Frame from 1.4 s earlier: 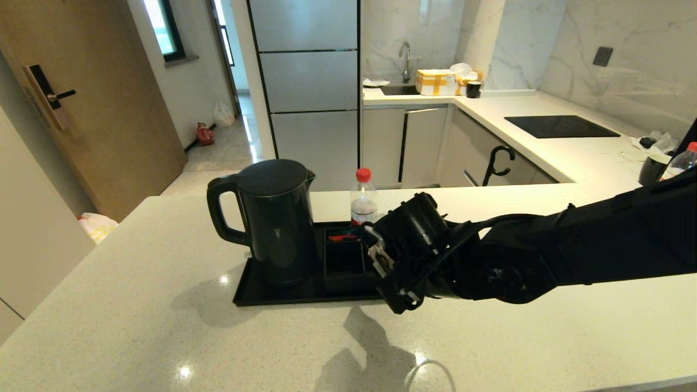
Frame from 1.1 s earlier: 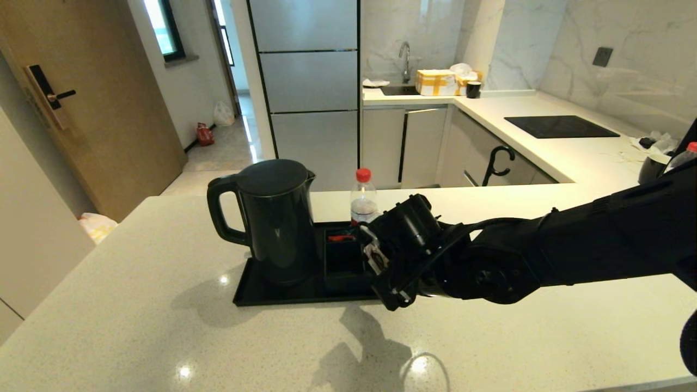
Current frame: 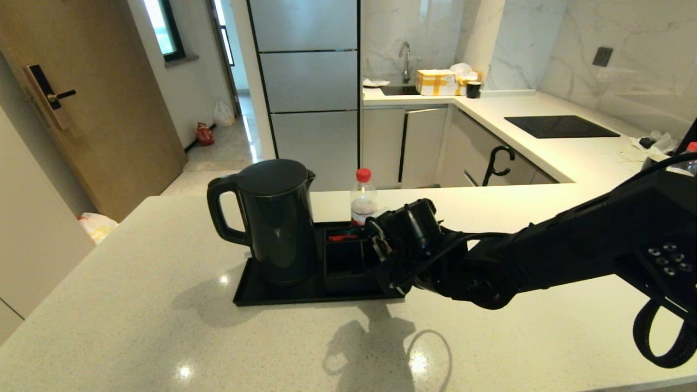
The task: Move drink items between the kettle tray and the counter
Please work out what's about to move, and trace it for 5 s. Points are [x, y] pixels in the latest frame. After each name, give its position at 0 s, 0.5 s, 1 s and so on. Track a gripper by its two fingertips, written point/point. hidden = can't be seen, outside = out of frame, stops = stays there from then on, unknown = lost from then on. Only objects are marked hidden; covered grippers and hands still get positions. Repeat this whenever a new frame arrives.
pale pink sachet: [378, 248] [371, 249] [376, 256] [376, 257] [378, 264] stops
robot's right gripper: [387, 257]/[388, 256] [382, 264]/[397, 252] [373, 263]/[404, 241] [381, 242]/[422, 218] [422, 215]/[463, 204] [526, 188]/[528, 188] [660, 175]/[662, 176] outside outside outside outside

